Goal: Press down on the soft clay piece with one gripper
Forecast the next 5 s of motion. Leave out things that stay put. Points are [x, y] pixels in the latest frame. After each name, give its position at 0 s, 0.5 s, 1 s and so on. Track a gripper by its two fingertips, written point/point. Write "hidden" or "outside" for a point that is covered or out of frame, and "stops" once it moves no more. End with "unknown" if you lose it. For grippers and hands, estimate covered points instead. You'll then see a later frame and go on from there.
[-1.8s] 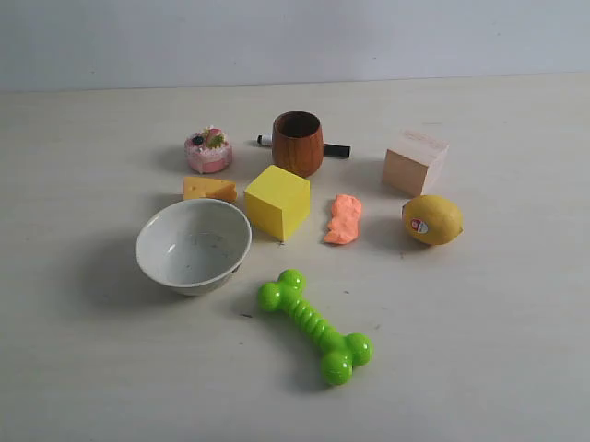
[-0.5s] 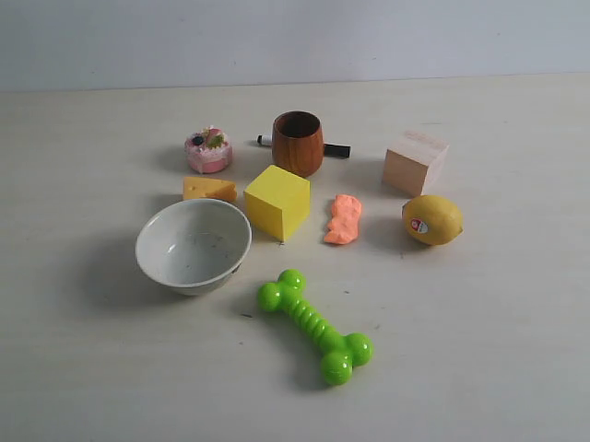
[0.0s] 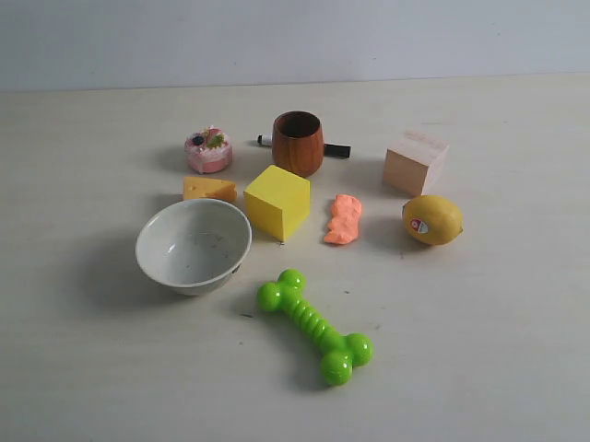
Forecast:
robot's right gripper: outside outside [410, 125]/[410, 125] [400, 147]/[400, 146] [381, 134]/[381, 134] [375, 186]/[376, 186] [354, 186]/[354, 186] [339, 195]/[339, 195] [343, 210]/[343, 210] [341, 215]/[341, 214] [341, 221]/[341, 221]

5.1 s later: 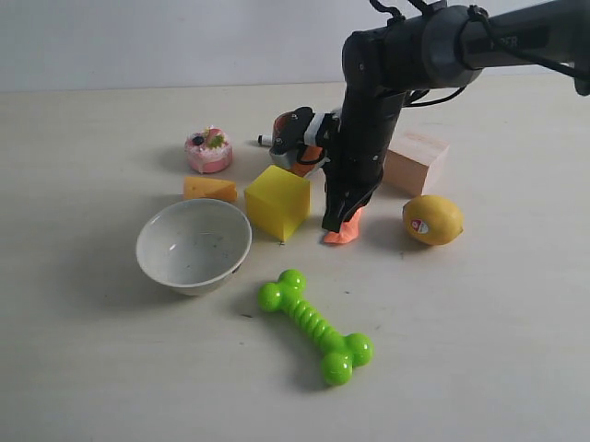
robot's right gripper: [341, 222]/[341, 221] [342, 228]/[342, 228] [344, 228]/[344, 228] [344, 229]/[344, 228] [342, 224]/[342, 223] [336, 228]/[341, 219] [331, 223]/[339, 210] [331, 223]/[339, 209] [331, 224]/[340, 207] [332, 222]/[339, 209] [331, 193]/[331, 193]

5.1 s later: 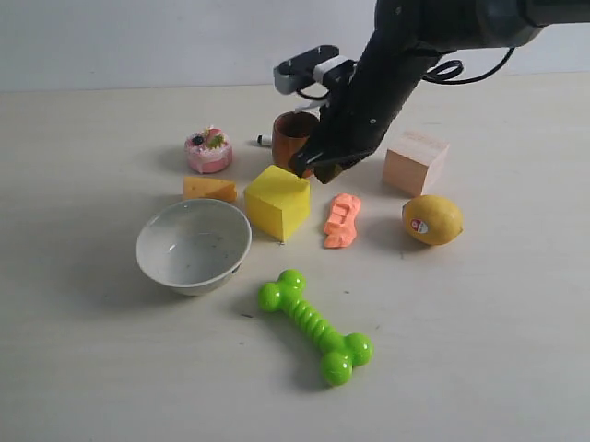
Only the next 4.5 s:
robot's right gripper: [318, 180]/[319, 179] outside outside outside outside outside outside outside stops

